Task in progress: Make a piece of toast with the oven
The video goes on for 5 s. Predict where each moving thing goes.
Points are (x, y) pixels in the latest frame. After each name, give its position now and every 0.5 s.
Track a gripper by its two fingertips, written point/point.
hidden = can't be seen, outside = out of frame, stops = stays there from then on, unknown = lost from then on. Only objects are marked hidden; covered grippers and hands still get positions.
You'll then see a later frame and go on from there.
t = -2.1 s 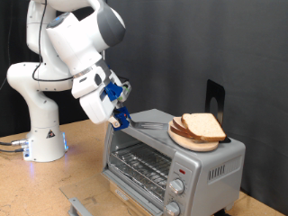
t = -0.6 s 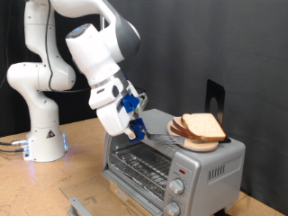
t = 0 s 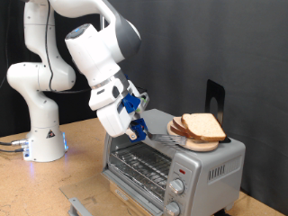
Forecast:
spatula with blue grip block: (146, 132) (144, 124) (143, 122) (139, 125) (140, 124) (143, 123) (146, 122) (149, 121) (157, 116) (164, 114) (164, 118)
gripper: (136, 135)/(139, 128) (134, 128)/(137, 121) (134, 126)/(136, 118) (129, 130)/(131, 122) (130, 128)/(133, 121) (133, 126)/(135, 119) (135, 126)/(138, 119) (139, 125)/(142, 118) (149, 120)/(150, 114) (156, 118)/(158, 112) (154, 123)/(155, 117)

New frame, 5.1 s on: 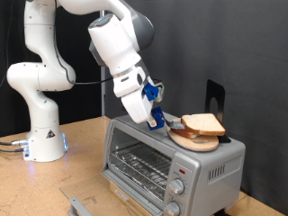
spatula with blue grip block: (163, 119) (170, 115) (176, 112) (170, 109) (164, 105) (154, 105) (129, 107) (104, 117) (90, 132) (77, 147) (69, 162)
slice of white bread: (203, 125) (199, 121) (198, 119) (194, 114) (190, 109) (181, 107) (157, 108) (131, 117) (118, 133) (104, 149) (97, 164)
gripper: (154, 123)/(156, 117) (163, 119)/(163, 113) (169, 116)/(170, 111) (168, 116)/(169, 111) (157, 110)/(158, 105) (151, 108)/(153, 102) (120, 114)/(122, 108) (93, 116)/(94, 109) (86, 120)/(87, 113) (66, 148)/(68, 140) (60, 169)/(62, 161)

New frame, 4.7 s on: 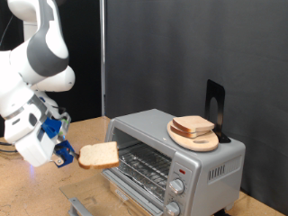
spatula with blue grip block: (71, 153) (68, 167) (77, 166) (87, 164) (96, 163) (108, 157) (115, 154) (119, 153) (118, 154) (117, 159) (114, 165)
slice of white bread: (99, 156) (96, 170) (104, 168) (113, 167) (121, 166) (133, 159) (140, 155) (144, 153) (144, 154) (143, 157) (140, 164)
gripper: (62, 158)/(65, 150) (60, 173)/(62, 164) (61, 174)/(63, 166) (72, 173)/(73, 165) (88, 169)/(89, 161) (103, 161)/(103, 154) (110, 158)/(109, 152) (114, 157)/(113, 152) (113, 158)/(112, 153) (113, 162)/(111, 159) (110, 168)/(107, 166)

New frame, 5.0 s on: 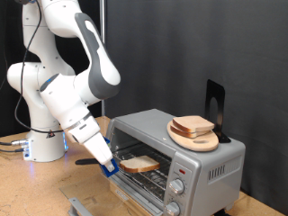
spatula with blue grip block: (114, 165) (111, 167) (104, 170) (98, 172) (98, 172) (106, 167) (105, 165) (96, 166) (90, 167) (93, 164) (95, 161)
slice of white bread: (140, 164) (137, 165) (132, 167) (127, 170) (126, 171) (132, 169) (134, 168) (134, 169) (135, 169) (137, 167) (140, 165)
gripper: (110, 168)/(107, 166) (108, 170)/(105, 167) (98, 173)/(95, 170) (92, 175)/(89, 171) (91, 176)/(88, 171) (102, 168)/(100, 164) (107, 165)/(103, 161) (100, 167)/(98, 162) (82, 172)/(80, 166) (78, 172)/(77, 165) (88, 165)/(87, 160)

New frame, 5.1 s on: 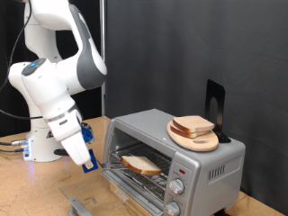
spatula with blue grip block: (95, 161) (101, 159) (105, 158) (106, 158) (93, 160) (79, 157) (79, 151) (76, 128) (80, 108) (97, 97) (118, 91)
slice of white bread: (141, 165) (145, 164) (150, 162) stops
gripper: (89, 165)/(88, 159) (94, 163)/(92, 157) (100, 162)/(97, 156) (103, 160)/(101, 155) (87, 165)/(85, 159) (72, 163)/(72, 155) (71, 156)/(71, 149) (66, 128)/(65, 121) (68, 119)/(66, 111) (91, 102)/(89, 96) (113, 96)/(110, 91)

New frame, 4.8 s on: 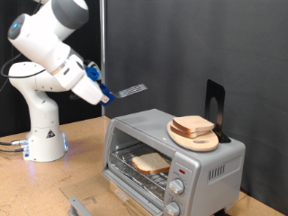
spatula with blue grip block: (110, 94) (131, 89) (152, 90) (155, 103) (154, 111) (153, 111) (157, 112) stops
gripper: (105, 99)/(102, 93) (126, 92)/(123, 87) (148, 94)/(145, 90) (150, 106)/(148, 102) (150, 114)/(148, 110) (149, 122)/(146, 113) (148, 112)/(143, 102) (139, 91)/(134, 80) (133, 91)/(130, 77) (119, 102)/(119, 83) (112, 102)/(113, 81)

